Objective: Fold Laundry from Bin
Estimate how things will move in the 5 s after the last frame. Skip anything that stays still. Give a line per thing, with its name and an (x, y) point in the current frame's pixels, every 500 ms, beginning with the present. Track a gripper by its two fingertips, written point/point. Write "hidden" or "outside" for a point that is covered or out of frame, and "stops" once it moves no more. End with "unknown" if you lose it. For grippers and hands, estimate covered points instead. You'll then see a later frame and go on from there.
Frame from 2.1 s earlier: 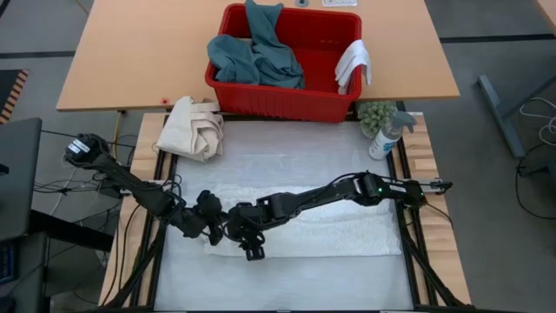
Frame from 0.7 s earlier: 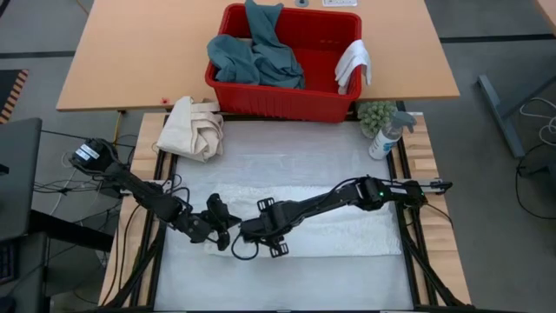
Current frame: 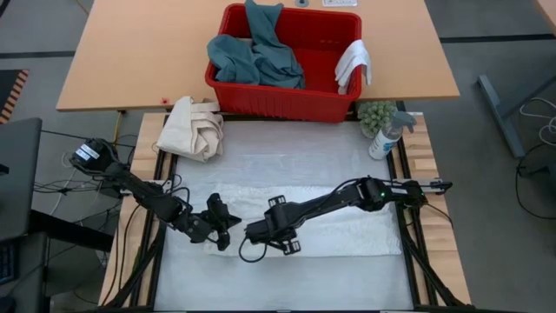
robot's left gripper: (242, 220)/(242, 220) (243, 219)/(243, 219) (245, 225)/(245, 225) (237, 221)/(237, 221) (241, 223)/(241, 223) (245, 227)/(245, 227) (245, 225)/(245, 225) (245, 230)/(245, 230) stops
robot's right gripper: (288, 228)/(286, 219) (306, 195)/(306, 184) (310, 196)/(312, 187) (277, 236)/(275, 227) (273, 240)/(271, 231) (276, 234)/(274, 228) (271, 232)/(271, 231) (273, 237)/(273, 236) (278, 248)/(277, 246) (285, 255)/(283, 250) (290, 253)/(285, 244)

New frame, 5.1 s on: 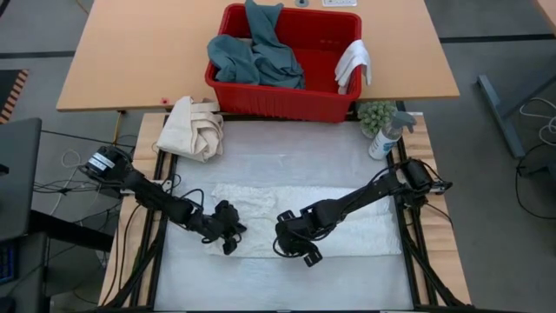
robot's left gripper: (247, 229)/(247, 229) (244, 225)/(244, 225) (240, 230)/(240, 230) (241, 228)/(241, 228) (240, 228)/(240, 228) (241, 226)/(241, 226) (241, 225)/(241, 225) (245, 228)/(245, 228) (247, 240)/(247, 240) (246, 239)/(246, 239) (247, 230)/(247, 230)
robot's right gripper: (292, 252)/(286, 243) (288, 238)/(282, 230) (282, 236)/(277, 228) (278, 232)/(274, 226) (281, 233)/(278, 227) (278, 230)/(277, 228) (280, 217)/(280, 217) (270, 227)/(270, 227) (268, 236)/(268, 236) (272, 228)/(272, 227) (283, 211)/(283, 209)

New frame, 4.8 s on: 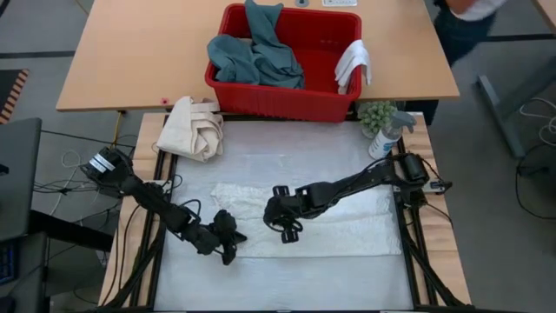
white folded garment: (304, 221) (304, 221) (304, 221) (303, 221) (302, 221) (290, 219) (276, 218) stops
robot's left gripper: (248, 238)/(248, 238) (252, 209)/(252, 209) (258, 193)/(259, 193) (257, 219)/(257, 219) (247, 216)/(247, 216) (228, 209)/(228, 209) (232, 201)/(232, 201) (279, 195)/(279, 195) (330, 222)/(330, 222) (331, 221)/(331, 221) (328, 215)/(328, 215)
robot's right gripper: (272, 220)/(272, 218) (331, 205)/(332, 201) (366, 220)/(368, 218) (360, 219)/(361, 218) (356, 223)/(356, 222) (365, 220)/(366, 220) (362, 221)/(375, 219) (357, 214)/(371, 212) (354, 214)/(368, 212) stops

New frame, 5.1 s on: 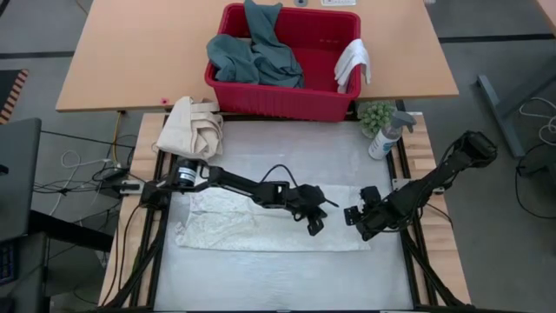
robot's left gripper: (328, 216)/(328, 216) (324, 212)/(324, 212) (323, 211)/(323, 211) (333, 229)/(333, 229) (327, 222)/(327, 222) (326, 224)/(326, 224) (331, 222)/(331, 222) (323, 217)/(323, 217) (307, 205)/(307, 205) (300, 215)/(300, 215) (302, 212)/(302, 212)
robot's right gripper: (350, 214)/(364, 212) (352, 213)/(365, 211) (350, 215)/(363, 213) (348, 212)/(362, 210) (349, 212)/(362, 210) (351, 212)/(361, 210) (352, 210)/(353, 210) (354, 205)/(354, 205) (356, 203)/(357, 203) (356, 204)/(356, 204) (351, 203)/(351, 202)

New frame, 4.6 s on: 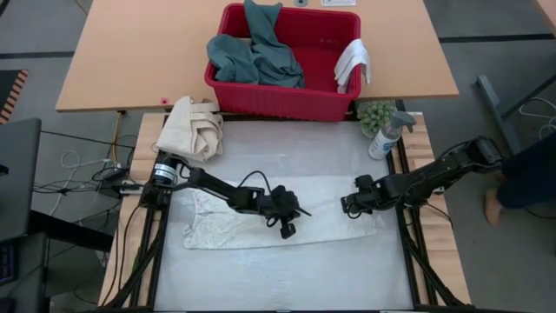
white folded garment: (279, 212) (281, 212) (281, 211) (278, 210) (269, 211) (260, 213) stops
robot's left gripper: (300, 214)/(300, 214) (303, 214)/(303, 214) (304, 215)/(304, 215) (294, 207)/(294, 207) (268, 206)/(268, 206) (261, 209)/(261, 209) (259, 209)/(259, 209) (259, 209)/(259, 209) (255, 211)/(255, 211) stops
robot's right gripper: (356, 204)/(356, 204) (350, 201)/(350, 201) (363, 193)/(363, 192) (353, 194)/(353, 194) (320, 197)/(320, 197) (285, 199)/(286, 199) (275, 210)/(278, 207) (275, 205)/(283, 194) (293, 208)/(292, 195) (288, 208)/(286, 195) (272, 176)/(275, 164)

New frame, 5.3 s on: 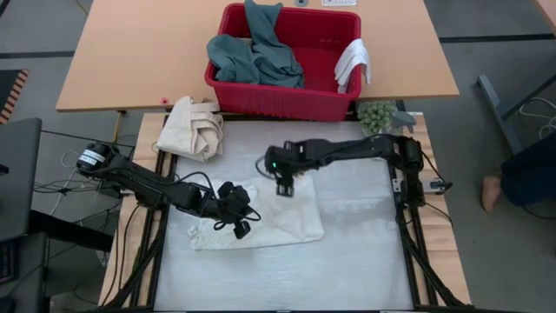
robot's right gripper: (278, 181)/(280, 169) (296, 207)/(296, 199) (279, 233)/(278, 226) (283, 222)/(283, 215) (270, 228)/(270, 222) (281, 190)/(281, 183) (280, 183)/(281, 177) (266, 165)/(268, 159) (291, 178)/(291, 178) (285, 190)/(285, 190) (283, 173)/(284, 172)

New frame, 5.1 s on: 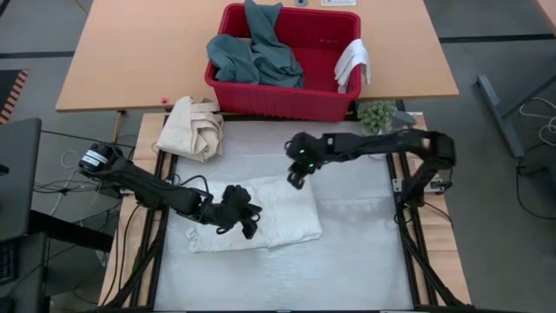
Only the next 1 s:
robot's left gripper: (263, 208)/(263, 208) (285, 214)/(287, 219) (271, 229)/(271, 234)
robot's right gripper: (289, 171)/(290, 169) (312, 201)/(323, 193) (307, 208)/(319, 200)

